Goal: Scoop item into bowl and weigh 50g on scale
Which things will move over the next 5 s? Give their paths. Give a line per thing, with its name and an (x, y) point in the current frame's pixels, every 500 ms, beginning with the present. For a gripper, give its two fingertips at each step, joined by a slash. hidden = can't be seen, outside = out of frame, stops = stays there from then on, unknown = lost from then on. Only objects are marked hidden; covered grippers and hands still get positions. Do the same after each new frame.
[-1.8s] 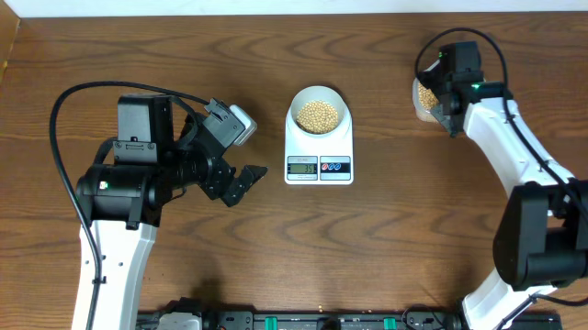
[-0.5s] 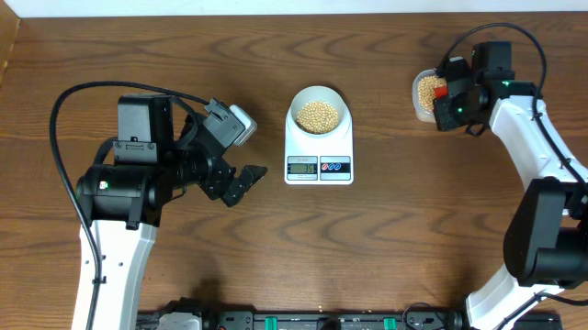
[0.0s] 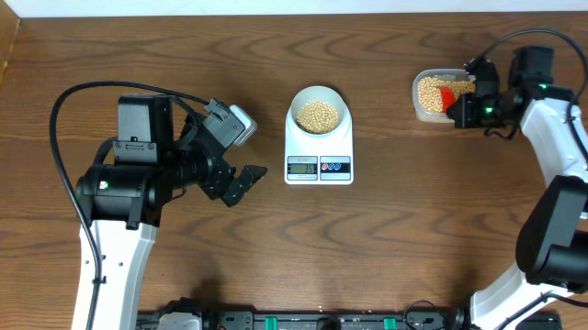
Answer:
red scoop: (446, 98) (447, 99) (445, 99) (460, 92) (469, 85) (458, 77) (417, 80) (376, 82) (334, 85) stops
robot's right gripper: (449, 112)/(449, 112) (454, 117)/(454, 117) (450, 118)/(450, 118) (471, 110)/(471, 110) (481, 106)/(481, 106) (471, 100)/(471, 100) (400, 88)/(400, 88) (358, 100)/(358, 100) (355, 102)/(355, 102) stops

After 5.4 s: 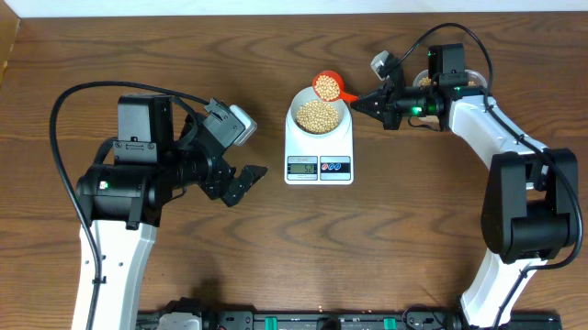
red scoop: (331, 88) (330, 88) (330, 87) (328, 80) (358, 70) (459, 74) (478, 85) (473, 82) (406, 84) (339, 87) (323, 95)
robot's right gripper: (353, 104)/(353, 104) (352, 104)/(352, 104) (351, 103)/(351, 103) (350, 97)/(350, 97) (382, 88)/(382, 88) (472, 99)/(472, 99) (486, 105)/(486, 105) (480, 101)/(480, 101) (452, 76)/(452, 76) (354, 99)/(354, 99) (344, 111)/(344, 111)

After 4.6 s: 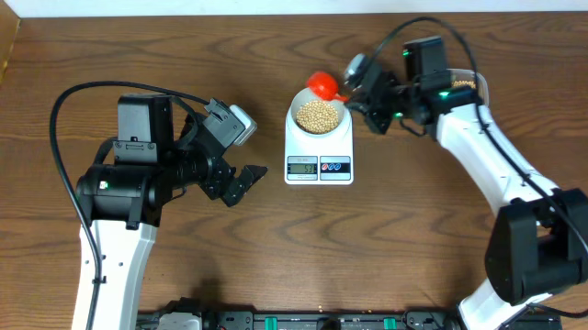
red scoop: (325, 88) (322, 97) (318, 105) (316, 105) (318, 100) (316, 106) (316, 108) (321, 105) (329, 99) (334, 97) (320, 107)
robot's right gripper: (345, 105)/(345, 105) (346, 110)/(346, 110) (343, 117)/(343, 117) (339, 118)/(339, 118) (345, 117)/(345, 117) (336, 123)/(336, 123) (339, 122)/(339, 122) (337, 122)/(337, 122) (346, 115)/(346, 115) (375, 102)/(375, 102) (344, 117)/(344, 117)

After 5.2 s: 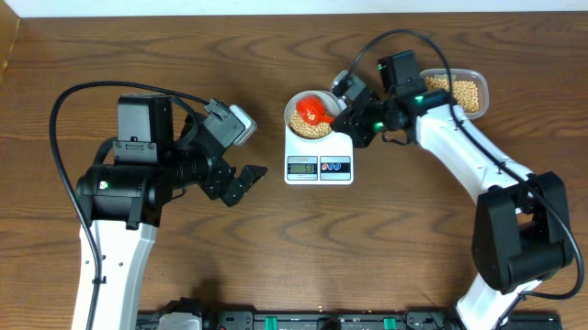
red scoop: (314, 111) (317, 110) (306, 125) (321, 112) (335, 99) (337, 96) (331, 96) (427, 84) hidden hidden (323, 99)
robot's right gripper: (333, 125)/(333, 125) (336, 125)/(336, 125) (327, 136)/(327, 136) (341, 124)/(341, 124) (355, 115)/(355, 115) (359, 112)/(359, 112) (354, 112)/(354, 112) (450, 97)/(450, 97) (477, 105)/(477, 105) (437, 84)/(437, 84) (342, 115)/(342, 115)

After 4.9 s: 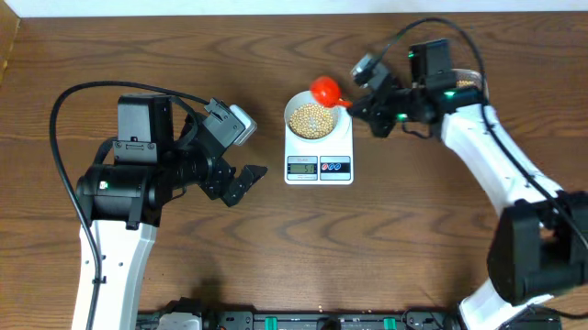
red scoop: (328, 93) (313, 111) (311, 115) (324, 104) (327, 98) (324, 94) (326, 88) (324, 88) (322, 90) (317, 93) (313, 97)
robot's right gripper: (348, 110)/(348, 110) (330, 125)/(330, 125) (327, 133)/(327, 133) (344, 118)/(344, 118) (353, 110)/(353, 110) (342, 111)/(342, 111) (347, 104)/(347, 104) (343, 106)/(343, 106) (342, 108)/(342, 108) (339, 111)/(339, 111) (338, 113)/(338, 113)

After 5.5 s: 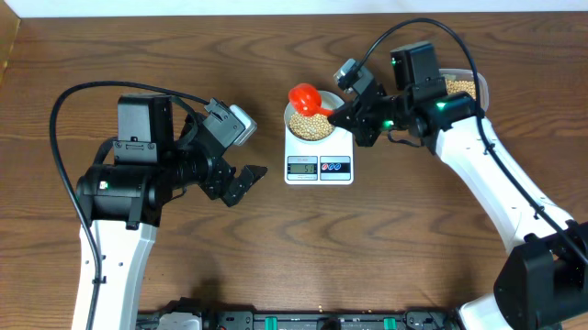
red scoop: (308, 101) (313, 103) (318, 105) (320, 109) (308, 119) (306, 121) (317, 110) (315, 107) (315, 105) stops
robot's right gripper: (331, 118)/(331, 118) (376, 101)/(376, 101) (356, 110)/(356, 110) (338, 125)/(338, 125) (329, 133)/(329, 133) (329, 131)/(329, 131) (339, 123)/(339, 123) (336, 120)/(336, 120) (337, 120)/(337, 120) (339, 116)/(339, 116) (334, 118)/(334, 118)

